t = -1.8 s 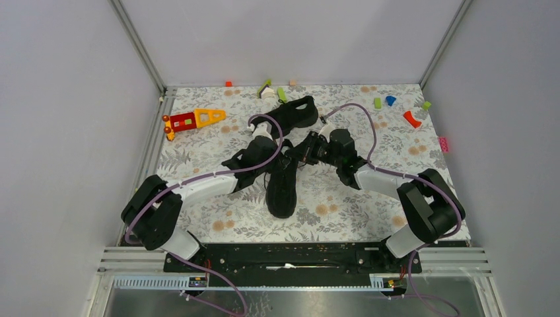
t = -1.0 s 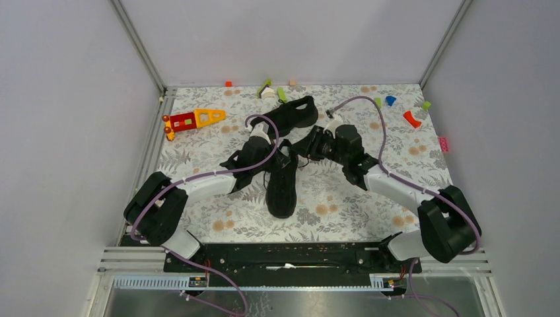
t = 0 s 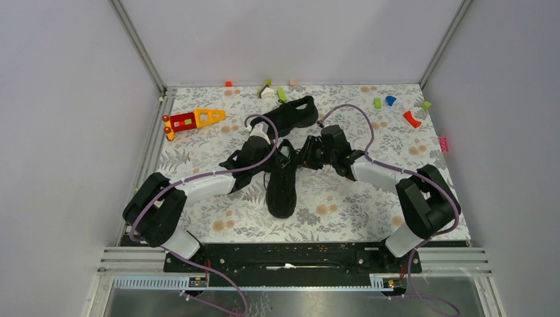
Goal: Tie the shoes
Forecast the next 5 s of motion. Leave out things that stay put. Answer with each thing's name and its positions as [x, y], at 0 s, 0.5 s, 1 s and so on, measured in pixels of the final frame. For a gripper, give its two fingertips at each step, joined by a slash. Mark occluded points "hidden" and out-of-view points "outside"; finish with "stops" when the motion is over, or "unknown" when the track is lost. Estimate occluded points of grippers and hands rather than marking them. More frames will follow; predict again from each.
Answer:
robot's left gripper: [289, 160]/[289, 160] [289, 160]/[289, 160] [289, 162]/[289, 162] [292, 166]/[293, 166] [293, 167]/[293, 167] stops
robot's right gripper: [292, 161]/[296, 163] [293, 163]/[294, 164] [294, 162]/[294, 162] [293, 163]/[293, 163] [293, 163]/[293, 163] [293, 163]/[295, 164] [297, 163]/[300, 164] [299, 162]/[305, 165] stops

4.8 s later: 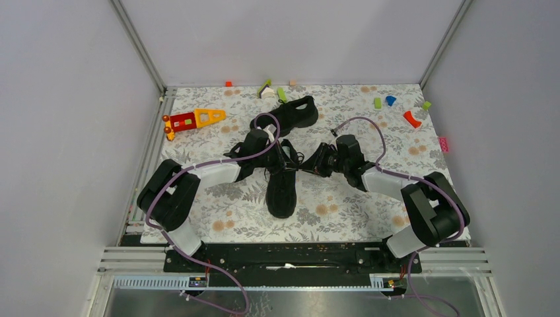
robot's left gripper: [297, 167]/[297, 167] [297, 167]/[297, 167] [297, 167]/[297, 167] [297, 167]/[297, 167] [294, 167]/[295, 167] [289, 167]/[290, 167] [280, 160]/[288, 158] [293, 153]/[303, 153] [301, 155]/[305, 155] [301, 158]/[303, 158] [294, 156]/[295, 156]

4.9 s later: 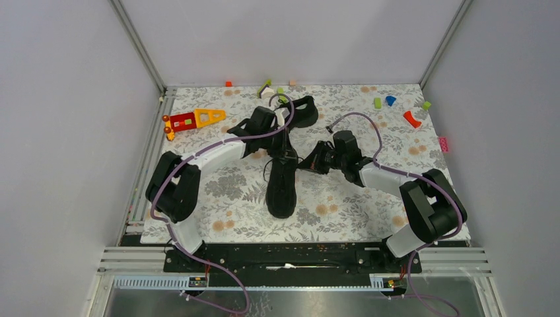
robot's left gripper: [295, 156]/[296, 156] [288, 156]/[289, 156] [280, 156]/[281, 156] [270, 157]/[271, 157] [269, 156]/[269, 156] [273, 154]/[273, 154] [273, 154]/[274, 153] [273, 154]/[273, 154] [273, 155]/[273, 155] [268, 160]/[268, 160] [261, 172]/[262, 171]
robot's right gripper: [298, 166]/[298, 166] [295, 167]/[295, 167] [297, 169]/[297, 169] [302, 169]/[302, 169] [306, 168]/[306, 168] [301, 167]/[309, 168] [296, 163]/[305, 169] [291, 164]/[296, 169] [294, 168]/[295, 168] [295, 168]/[295, 168] [303, 170]/[303, 170]

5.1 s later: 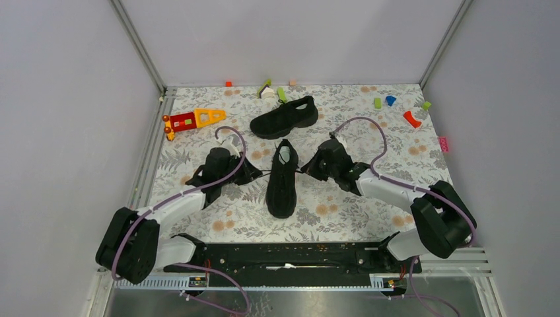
robot's left gripper: [261, 172]/[261, 172] [256, 174]/[257, 174] [255, 171]/[255, 171] [251, 167]/[251, 166] [250, 164]/[250, 164] [249, 164]/[250, 163] [252, 162]/[254, 161] [243, 168]/[264, 164] [229, 164]/[251, 160] [191, 164]/[217, 156] [183, 168]/[208, 161]
robot's right gripper: [303, 169]/[303, 169] [305, 167]/[305, 167] [310, 167]/[310, 167] [313, 164]/[313, 164] [316, 165]/[316, 165] [317, 165]/[317, 165] [316, 165]/[316, 165] [301, 164]/[319, 168] [318, 156]/[338, 158] [365, 155]/[389, 161] [366, 161]/[389, 164]

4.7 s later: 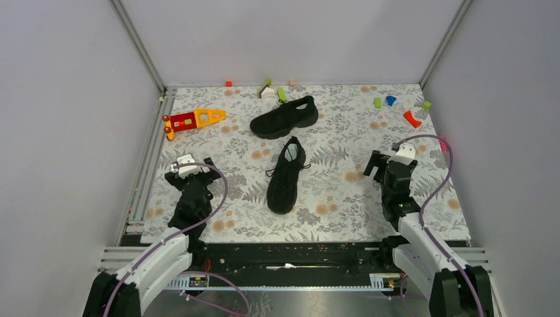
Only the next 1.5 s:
robot's left gripper: [182, 168]/[207, 158] [185, 162]/[210, 156] [184, 152]/[208, 147] [192, 150]/[216, 148]
robot's right gripper: [371, 160]/[395, 165] [362, 158]/[385, 158] [364, 153]/[388, 155] [365, 153]/[389, 155]

